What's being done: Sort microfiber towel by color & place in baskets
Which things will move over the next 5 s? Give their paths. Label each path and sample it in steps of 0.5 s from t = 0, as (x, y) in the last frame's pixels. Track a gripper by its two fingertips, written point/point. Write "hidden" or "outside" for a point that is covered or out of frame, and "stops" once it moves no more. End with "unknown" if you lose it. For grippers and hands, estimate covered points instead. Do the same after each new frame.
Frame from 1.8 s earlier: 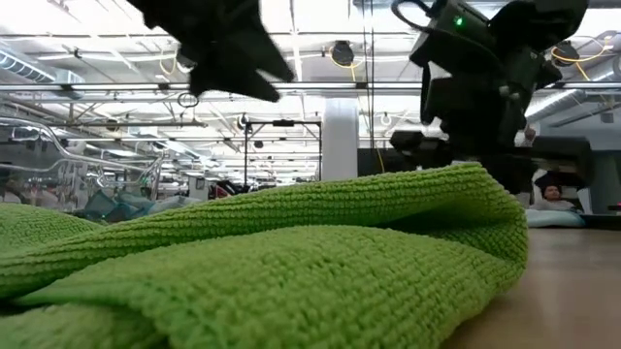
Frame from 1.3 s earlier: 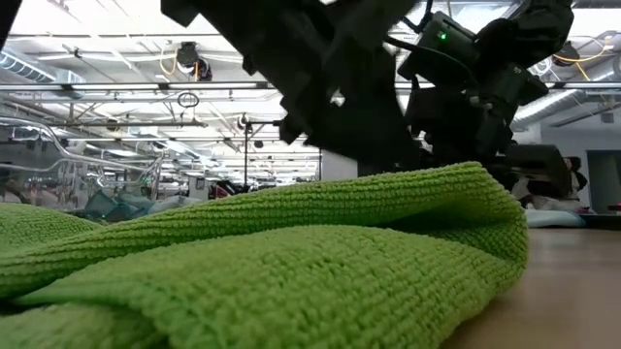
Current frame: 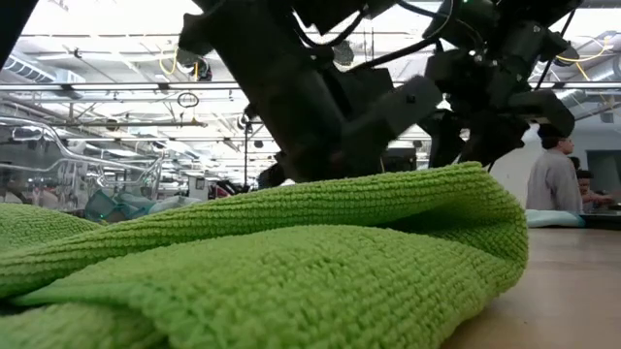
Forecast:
teal microfiber towel: hidden hidden hidden (260, 204) (245, 202) (221, 196) (206, 198) (198, 209) (194, 213) stops
robot's left gripper: (381, 234)/(382, 234) (376, 190)/(377, 189) (334, 175)/(334, 175) (287, 181)/(287, 181) (266, 184)/(266, 184) (228, 175)/(229, 176) (197, 191)/(199, 193) (222, 196)/(238, 202) (201, 114)/(218, 114) (193, 66)/(209, 60) (194, 67)/(210, 61)
robot's right gripper: (448, 188)/(428, 184) (454, 191)/(435, 188) (475, 198)/(456, 197) (488, 176)/(467, 180) (478, 152)/(461, 156) (481, 155)/(464, 158) (480, 154)/(464, 158) (407, 163)/(394, 164) (289, 162)/(298, 168) (270, 192)/(282, 197) (271, 215)/(282, 218)

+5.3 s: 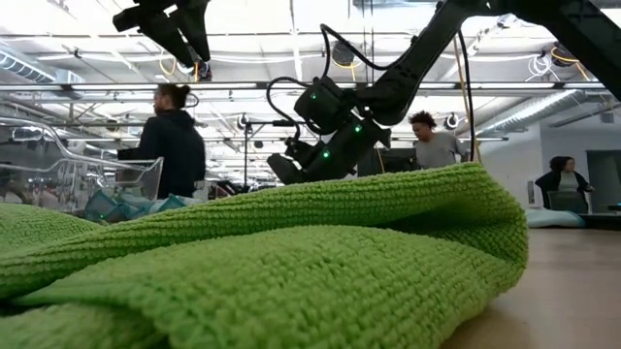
robot's left gripper: (194, 67)/(209, 62) (194, 67)/(209, 62) (195, 66)/(210, 62) (195, 65)/(209, 59) (204, 62)/(218, 55) (223, 83)/(233, 68) (340, 150)/(352, 142) (384, 188)/(400, 185) (285, 216)/(294, 219) (309, 140)/(322, 136) (337, 122)/(351, 112)
robot's right gripper: (280, 223)/(283, 223) (283, 199)/(283, 199) (298, 205)/(298, 205) (284, 187)/(293, 190) (282, 229)/(291, 228) (428, 234)/(425, 231) (416, 155)/(417, 164) (452, 164)/(444, 177) (417, 213)/(412, 221) (419, 204)/(410, 209) (401, 160)/(404, 163)

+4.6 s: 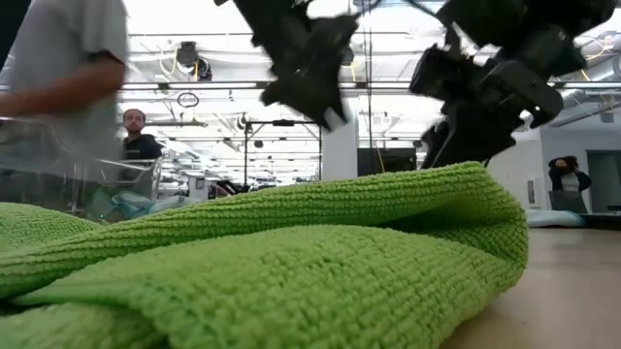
robot's left gripper: (336, 126)/(350, 116) (327, 112)/(342, 100) outside outside outside outside outside outside outside outside outside
robot's right gripper: (420, 188)/(412, 191) (392, 159)/(396, 163) (351, 192)/(355, 192) (353, 221)/(355, 220) (352, 218)/(352, 218) (369, 187)/(369, 187) (365, 203)/(366, 202) (334, 153)/(334, 160) (327, 189)/(331, 189) (327, 219)/(336, 212) (346, 228)/(347, 227)

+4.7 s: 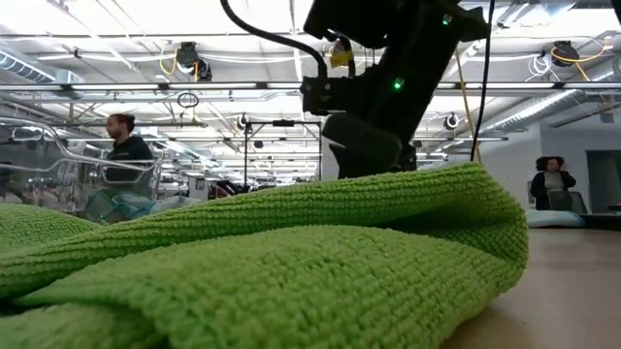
robot's left gripper: outside outside outside outside outside (250, 13)/outside (305, 48)/(317, 26) (347, 154)/(361, 143) (292, 220)/(307, 217) (339, 200)/(359, 177) (327, 158)/(350, 144)
robot's right gripper: (337, 225)/(344, 218) (358, 227)/(359, 227) (378, 242)/(378, 242) (387, 205)/(387, 205) (405, 192)/(405, 192) (464, 221)/(463, 221) (448, 128)/(447, 140) (503, 234)/(498, 232) (449, 227)/(447, 225) (401, 225)/(406, 224) (424, 199)/(432, 202)

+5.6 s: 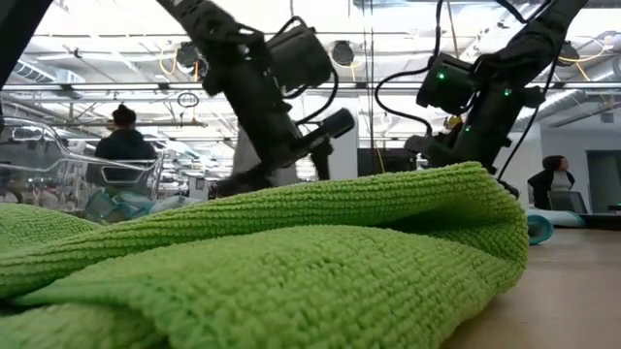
teal microfiber towel: (456, 229) (456, 229) (456, 229) (456, 229) (457, 229) (454, 228) (442, 227) hidden hidden hidden hidden
robot's left gripper: (312, 222)/(340, 205) (311, 236)/(337, 211) (302, 234)/(328, 214) (312, 233)/(337, 210) (316, 233)/(333, 217) (323, 225)/(324, 224) (322, 224)/(323, 223) (319, 214)/(320, 213) (301, 189)/(302, 189) (310, 187)/(311, 187) (323, 180)/(325, 178)
robot's right gripper: (423, 224)/(437, 231) (398, 207)/(411, 215) (395, 204)/(408, 213) (395, 204)/(408, 213) (396, 205)/(408, 214) (415, 217)/(429, 225) (416, 223)/(422, 227) (393, 213)/(393, 214) (388, 196)/(388, 196) (393, 166)/(393, 167) (437, 186)/(436, 186)

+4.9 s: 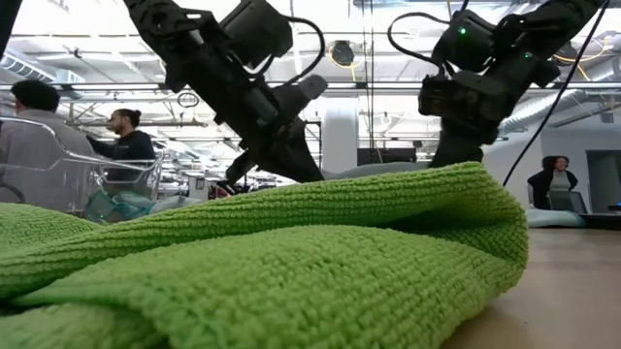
robot's left gripper: (321, 182)/(322, 181) (317, 199)/(327, 191) (320, 165)/(337, 146) (272, 137)/(285, 116) (230, 71)/(240, 45) (214, 89)/(225, 69) (207, 75)/(213, 48) (219, 77)/(225, 49) (239, 71)/(247, 41) (285, 104)/(298, 78) (293, 173)/(307, 156)
robot's right gripper: (427, 180)/(427, 180) (440, 206)/(441, 209) (423, 167)/(421, 181) (355, 169)/(348, 171) (355, 230)/(344, 220) (348, 239)/(342, 233) (335, 196)/(335, 196) (313, 197)/(314, 198) (293, 151)/(300, 159) (336, 172)/(340, 173) (316, 195)/(319, 196)

